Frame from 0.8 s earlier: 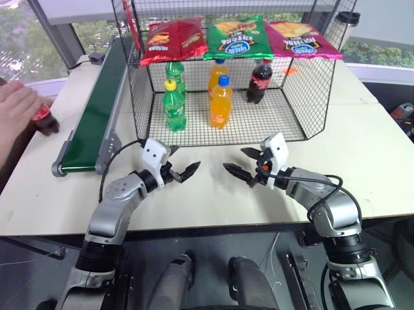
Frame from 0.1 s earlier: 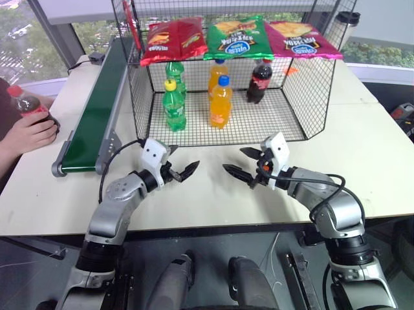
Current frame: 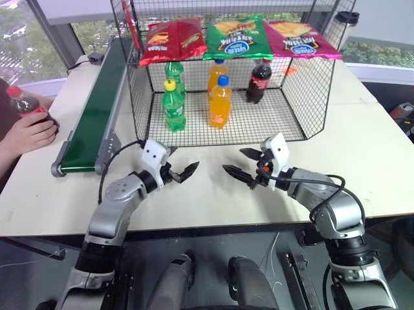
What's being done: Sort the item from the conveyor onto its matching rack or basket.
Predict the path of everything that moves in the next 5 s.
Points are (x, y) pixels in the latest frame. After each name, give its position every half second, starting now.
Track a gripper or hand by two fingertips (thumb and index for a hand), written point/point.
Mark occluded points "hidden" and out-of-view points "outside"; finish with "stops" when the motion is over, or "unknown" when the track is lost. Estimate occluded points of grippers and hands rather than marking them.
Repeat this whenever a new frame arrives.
cola bottle with red cap: (35, 112) (33, 92) (70, 55) (106, 43) (101, 55) (93, 70) (85, 94) (79, 114) (110, 125) (182, 139) (217, 152)
left gripper: (178, 147)/(199, 161) (180, 149)/(200, 163) (180, 150)/(201, 165) (179, 146)/(200, 162) (140, 125)/(168, 140) (85, 129)/(110, 132) (73, 130)/(100, 130) (75, 127)/(103, 127) (110, 130)/(136, 133) (180, 143)/(203, 155) (215, 153)/(235, 169)
right gripper: (239, 150)/(222, 165) (238, 151)/(221, 167) (237, 152)/(221, 169) (233, 150)/(218, 169) (222, 143)/(210, 170) (215, 135)/(203, 163) (215, 136)/(202, 162) (217, 139)/(204, 164) (220, 132)/(206, 157) (223, 118)/(206, 142) (220, 120)/(206, 138)
human hand on the left: (47, 114)/(53, 122) (41, 88)/(50, 95) (69, 49)/(82, 52) (94, 29)/(113, 38) outside outside outside outside outside outside outside
human hand on the right: outside outside outside outside (27, 120)/(34, 131) outside outside (0, 136)/(8, 154) (0, 136)/(10, 156) (0, 141)/(14, 160) (0, 141)/(13, 161)

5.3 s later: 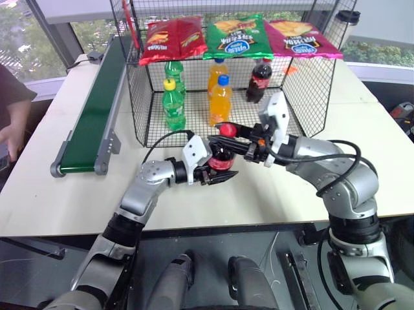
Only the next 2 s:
cola bottle with red cap: (222, 154) (224, 155) (264, 111) (267, 108) (266, 108)
left gripper: (219, 155)/(239, 172) (216, 148)/(241, 170) (199, 147)/(217, 169) (191, 137)/(214, 155) (191, 138)/(213, 156)
right gripper: (215, 125)/(208, 137) (219, 125)/(212, 136) (264, 82)/(256, 88) (272, 79)/(261, 85) (274, 76)/(254, 82)

